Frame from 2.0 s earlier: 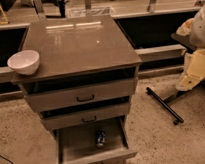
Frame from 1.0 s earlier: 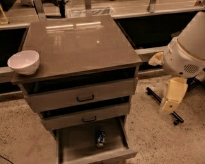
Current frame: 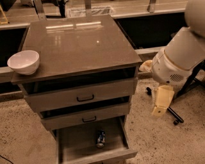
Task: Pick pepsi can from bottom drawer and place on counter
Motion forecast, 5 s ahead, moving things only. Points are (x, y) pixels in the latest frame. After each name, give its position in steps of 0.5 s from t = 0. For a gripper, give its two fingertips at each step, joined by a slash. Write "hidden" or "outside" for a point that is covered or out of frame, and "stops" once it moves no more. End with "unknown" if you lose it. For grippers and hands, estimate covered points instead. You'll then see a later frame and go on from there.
robot gripper: (140, 69)/(155, 116) (139, 72)/(154, 119) (135, 80)/(148, 126) (130, 89)/(142, 134) (127, 91)/(139, 136) (125, 95)/(138, 139) (123, 98)/(136, 142) (114, 104)/(128, 145) (102, 112)/(111, 148) (99, 119)/(109, 152) (97, 125)/(107, 157)

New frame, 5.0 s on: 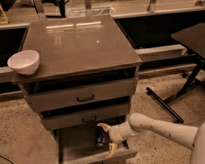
robot gripper: (97, 125)/(107, 157) (99, 126)/(107, 156) (101, 127)/(106, 154) (101, 127)/(104, 153) (101, 126)/(102, 152) (101, 126)/(101, 152) (102, 127)/(101, 151) (102, 126)/(100, 150) (102, 126)/(100, 149) (102, 127)/(99, 148) (101, 129)/(97, 146)

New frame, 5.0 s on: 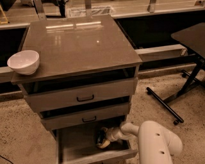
blue pepsi can: (101, 138) (101, 138) (101, 138) (102, 139) (106, 139) (110, 136) (115, 127) (118, 120) (119, 115) (122, 96) (125, 77)
robot gripper: (101, 129)/(97, 146) (101, 129)/(98, 146) (101, 129)/(98, 147) (101, 129)/(101, 148) (104, 128)/(106, 151) (107, 124)/(112, 149) (112, 113)/(118, 141) (115, 105)/(120, 134) (116, 101)/(120, 130) (120, 81)/(122, 112) (125, 62)/(125, 92)

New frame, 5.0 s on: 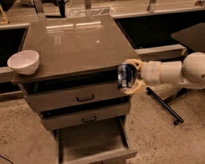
blue pepsi can: (125, 77) (122, 63) (118, 55) (114, 53) (108, 50) (103, 49) (98, 48) (98, 48) (99, 47) stops
robot gripper: (125, 62)/(125, 92) (123, 49)/(119, 77) (120, 41)/(113, 68) (118, 39)/(109, 66) (112, 38)/(102, 61) (108, 39)/(97, 58) (105, 40)/(92, 54) (105, 39)/(91, 54) (107, 39)/(92, 53) (108, 34)/(91, 50) (111, 29)/(92, 48)

